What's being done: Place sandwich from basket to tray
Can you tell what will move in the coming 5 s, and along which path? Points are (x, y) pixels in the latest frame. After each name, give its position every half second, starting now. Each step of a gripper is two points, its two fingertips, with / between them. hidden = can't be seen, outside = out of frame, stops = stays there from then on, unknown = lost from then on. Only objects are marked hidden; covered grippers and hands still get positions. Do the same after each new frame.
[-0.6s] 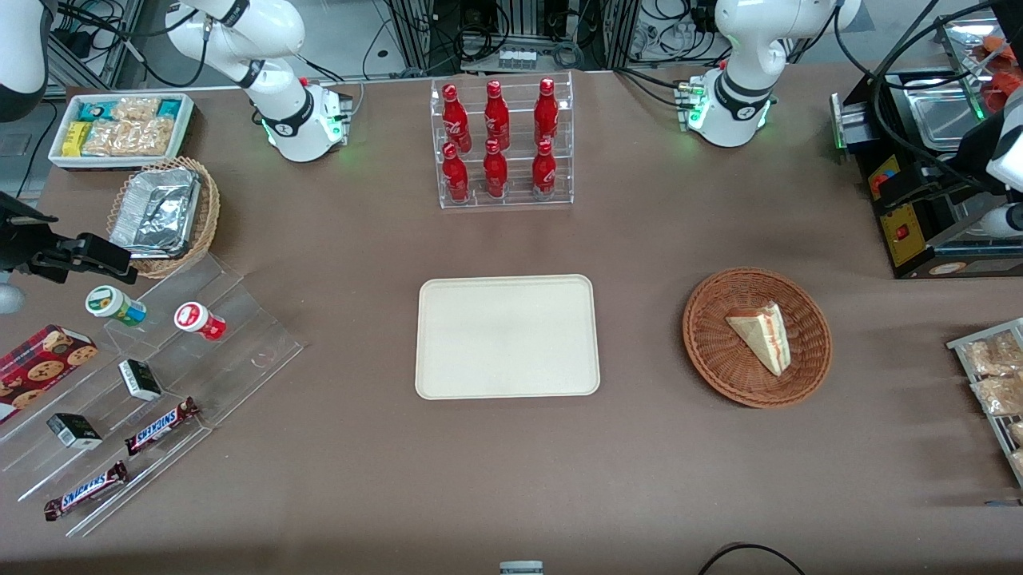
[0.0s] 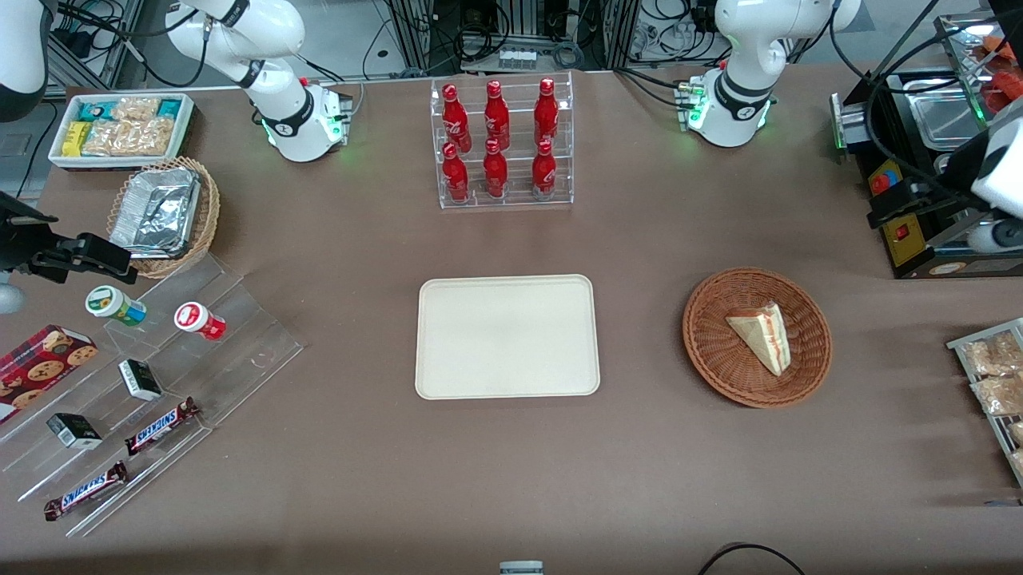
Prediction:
triangular sandwich: (764, 337) (764, 337) (764, 337) (764, 337) (764, 337) (763, 339) (765, 340) (756, 337) (697, 332) (615, 331) (563, 342)
gripper: (875, 221)/(942, 209) (831, 268)/(886, 254) (804, 293)/(848, 272) (773, 310)/(815, 291) (756, 322)/(796, 302) (746, 333)/(784, 315) (757, 327)/(772, 320) (773, 309)/(782, 305) (689, 298)/(699, 297) (611, 305)/(619, 306) (564, 324)/(572, 325)

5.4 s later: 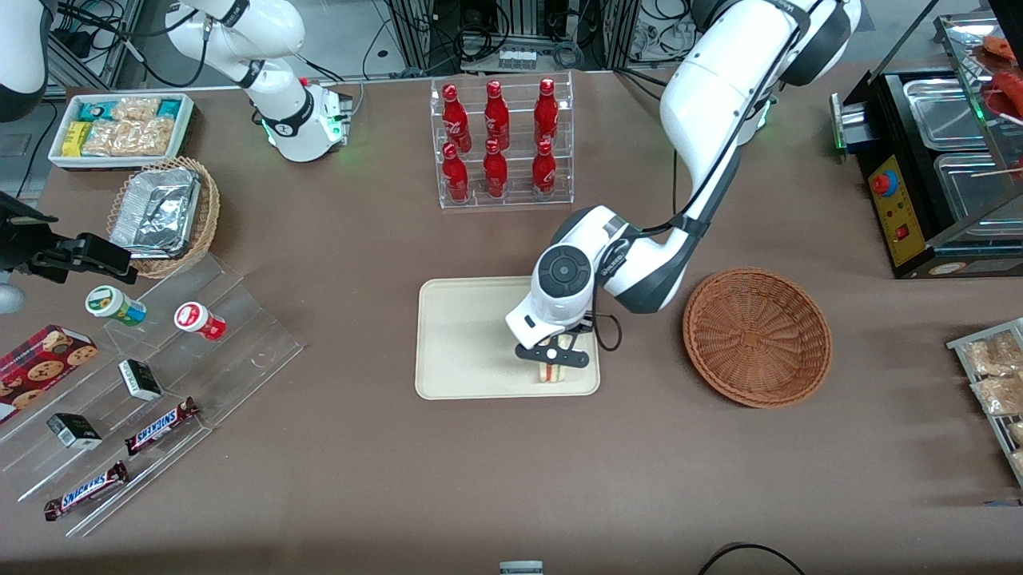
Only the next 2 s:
gripper: (554, 330)/(562, 331) (544, 329)/(552, 331) (533, 328)/(565, 333) (545, 349)/(592, 352) (640, 376)/(694, 369)

